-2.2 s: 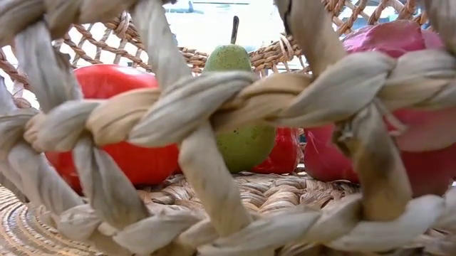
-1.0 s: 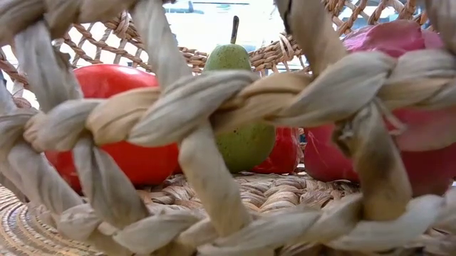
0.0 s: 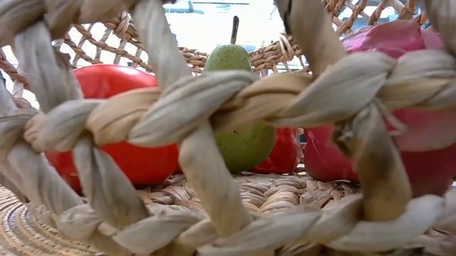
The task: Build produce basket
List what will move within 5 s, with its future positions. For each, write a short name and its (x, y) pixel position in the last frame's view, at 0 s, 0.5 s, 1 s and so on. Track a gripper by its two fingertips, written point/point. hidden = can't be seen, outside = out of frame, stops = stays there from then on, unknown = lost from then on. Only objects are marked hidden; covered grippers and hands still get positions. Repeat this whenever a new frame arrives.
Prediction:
green pear: (234, 117) (234, 117) (240, 117) (255, 116) (256, 122) stops
red bell pepper: (264, 139) (264, 139) (265, 139) (269, 139) (280, 140) (284, 141) stops
right gripper: outside outside outside outside (237, 51)/(251, 54) (238, 63)/(256, 66) (238, 81)/(264, 85) (253, 60)/(274, 68) outside outside outside

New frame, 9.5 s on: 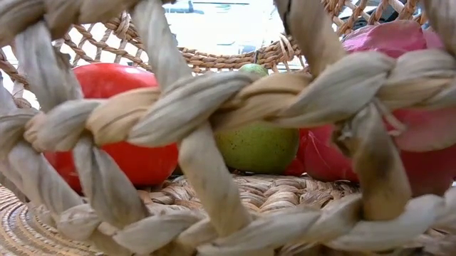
red apple: hidden hidden hidden hidden hidden hidden hidden hidden (201, 7) (177, 22) (217, 70)

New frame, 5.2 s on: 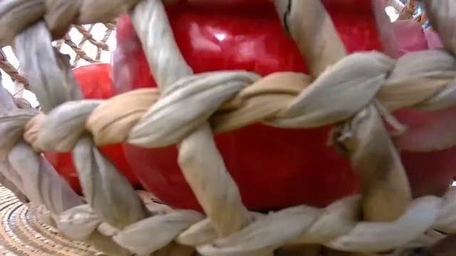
woven wicker basket: (239, 121) (239, 121) (239, 121) (228, 127) (227, 127) (222, 127) (196, 124) (187, 124) stops
green pear: hidden hidden hidden hidden hidden hidden (155, 131) (145, 131) stops
pink dragon fruit: (390, 114) (390, 114) (390, 114) (343, 108) (339, 107) (328, 105) (251, 114) (237, 114) stops
red apple: (255, 96) (255, 96) (255, 96) (118, 98) (110, 92) (96, 92) (39, 107) (30, 105) stops
round woven placemat: (214, 224) (214, 224) (214, 224) hidden hidden hidden (235, 224) (228, 224) stops

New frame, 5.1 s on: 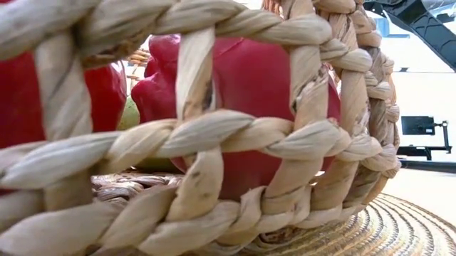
woven wicker basket: (187, 124) (187, 124) (174, 121) (162, 118) (151, 116) (141, 114) (135, 112) stops
green pear: (145, 131) (145, 131) (114, 133) (84, 134) hidden hidden hidden hidden hidden hidden hidden
pink dragon fruit: (237, 114) (237, 114) (211, 110) (185, 107) (160, 104) (136, 102) (121, 101) stops
red apple: (30, 105) (30, 105) (20, 101) (10, 98) hidden hidden hidden hidden hidden hidden hidden
round woven placemat: (228, 224) (228, 224) (218, 223) (207, 221) (194, 219) (180, 218) (171, 217) stops

